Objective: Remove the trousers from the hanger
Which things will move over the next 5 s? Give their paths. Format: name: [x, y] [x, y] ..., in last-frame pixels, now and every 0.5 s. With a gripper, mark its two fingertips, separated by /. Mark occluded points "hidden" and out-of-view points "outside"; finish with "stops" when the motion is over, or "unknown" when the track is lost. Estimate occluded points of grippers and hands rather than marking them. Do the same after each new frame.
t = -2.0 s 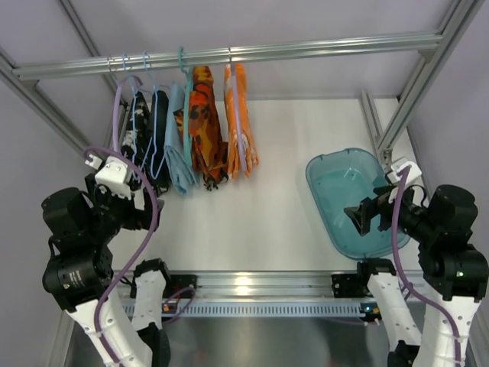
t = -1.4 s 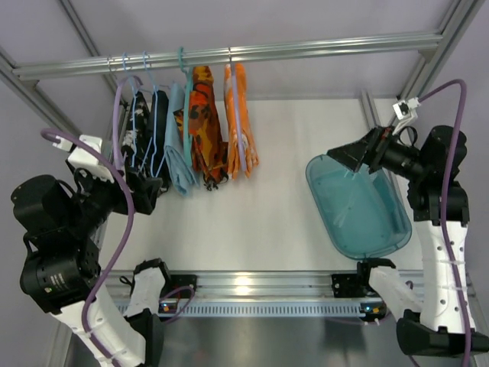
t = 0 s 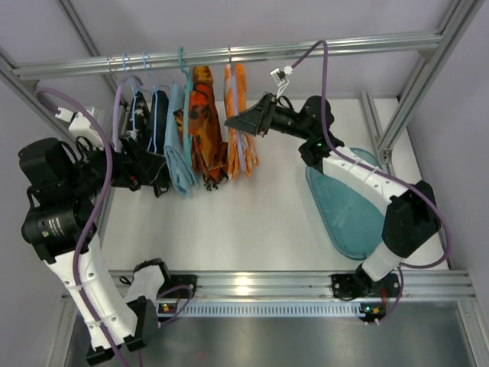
orange tie-dye trousers: [240, 126] [238, 117] [237, 94] [238, 79] [229, 89] [252, 120] [278, 135] [295, 137] [291, 134] [292, 130] [285, 131]
lilac hanger with metal hook: [238, 113] [234, 105] [231, 90] [230, 80] [231, 90] [254, 124] [281, 134] [294, 137] [295, 134] [296, 131] [292, 131]
robot's left gripper: [135, 156]/[163, 159] [135, 157]/[163, 160] [138, 157]/[165, 161] [139, 155]/[166, 160] [143, 151]/[168, 158] [149, 133]/[170, 142] [186, 105]/[201, 111] [280, 129]/[288, 141] [303, 128]/[309, 135] [286, 125]/[292, 136] [303, 136]/[307, 140]
robot's right gripper: [224, 122]/[226, 121] [221, 122]/[221, 122] [220, 120]/[220, 120] [221, 119]/[221, 119] [225, 132]/[225, 132] [248, 154]/[249, 154] [273, 169]/[273, 169] [280, 169]/[280, 169] [280, 168]/[280, 168] [281, 163]/[282, 163] [277, 163]/[277, 163]

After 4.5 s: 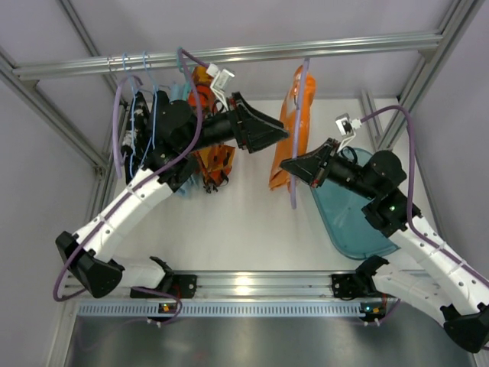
orange tie-dye trousers: [293, 129] [285, 131] [277, 134] [278, 147] [278, 145] [278, 146] [279, 142] [281, 141] [283, 146] [287, 149] [311, 139]
lilac hanger with metal hook: [296, 130] [292, 132] [288, 134] [287, 143] [288, 140] [290, 141] [290, 136] [290, 135] [285, 135] [277, 142] [271, 152]
robot's left gripper: [283, 123]/[289, 134] [304, 137]/[307, 140] [305, 139]/[306, 139] [306, 137]/[306, 137] [306, 135]/[306, 135] [308, 136]/[308, 136] [309, 131]/[309, 131] [309, 130]/[309, 129] [303, 136]/[304, 136] [293, 150]/[294, 150] [288, 161]/[288, 162]
robot's right gripper: [282, 162]/[282, 162] [277, 163]/[277, 163] [286, 167]/[294, 151] [298, 189]/[313, 168] [289, 183]/[306, 162] [286, 193]/[305, 166] [285, 182]/[303, 162] [289, 164]/[303, 153] [300, 146]/[300, 146] [319, 139]/[320, 139] [350, 123]/[350, 123]

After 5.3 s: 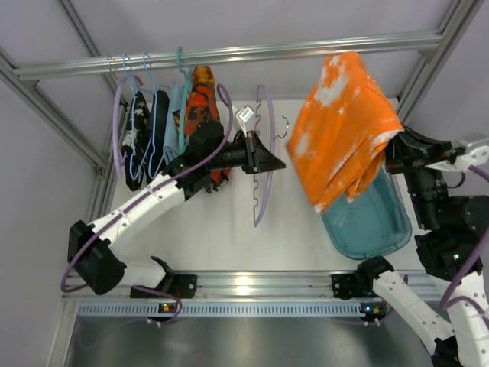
orange tie-dye trousers: [344, 130] [418, 171] [419, 223] [375, 220] [363, 211] [368, 207] stops
lilac hanger with metal hook: [266, 154] [264, 151] [264, 151] [263, 149] [264, 151] [270, 151] [280, 153] [286, 147] [291, 148] [294, 140] [288, 121]
robot's left gripper: [284, 164]/[284, 164] [282, 165]/[282, 165] [282, 165]/[282, 165] [280, 164]/[281, 164] [281, 167]/[281, 168] [286, 163]/[287, 164] [298, 155]/[298, 154] [304, 149]/[304, 149] [307, 147]/[309, 147] [287, 142]/[295, 149] [256, 143]/[267, 160]
robot's right gripper: [388, 119]/[389, 119] [454, 165]/[455, 165] [447, 210]/[448, 210] [404, 185]/[404, 185] [359, 169]/[378, 166] [340, 159]/[367, 146] [305, 181]/[316, 170] [283, 181]/[288, 174] [285, 179]/[285, 179] [288, 173]/[288, 173] [285, 146]/[285, 146]

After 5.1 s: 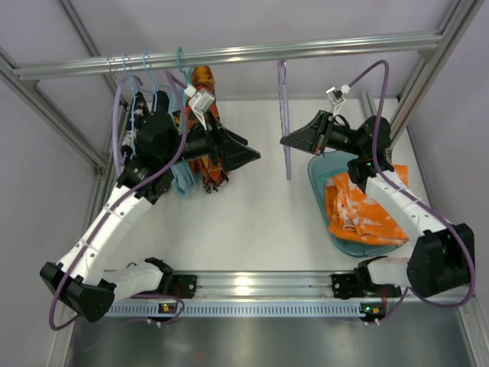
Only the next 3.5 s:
lilac hanger with metal hook: [285, 115] [280, 93] [278, 84] [277, 82] [275, 105] stops
robot's left gripper: [247, 140]/[259, 155] [243, 140]/[255, 153] [244, 141]/[255, 153] [245, 141]/[256, 152] [243, 139]/[255, 150] [211, 118]/[228, 129] [165, 138]/[191, 148] [144, 154]/[175, 163]
robot's right gripper: [281, 139]/[281, 139] [278, 125]/[278, 125] [276, 118]/[276, 118] [276, 118]/[276, 118] [285, 130]/[287, 121] [298, 148]/[308, 133] [315, 175]/[332, 154] [322, 195]/[341, 172]

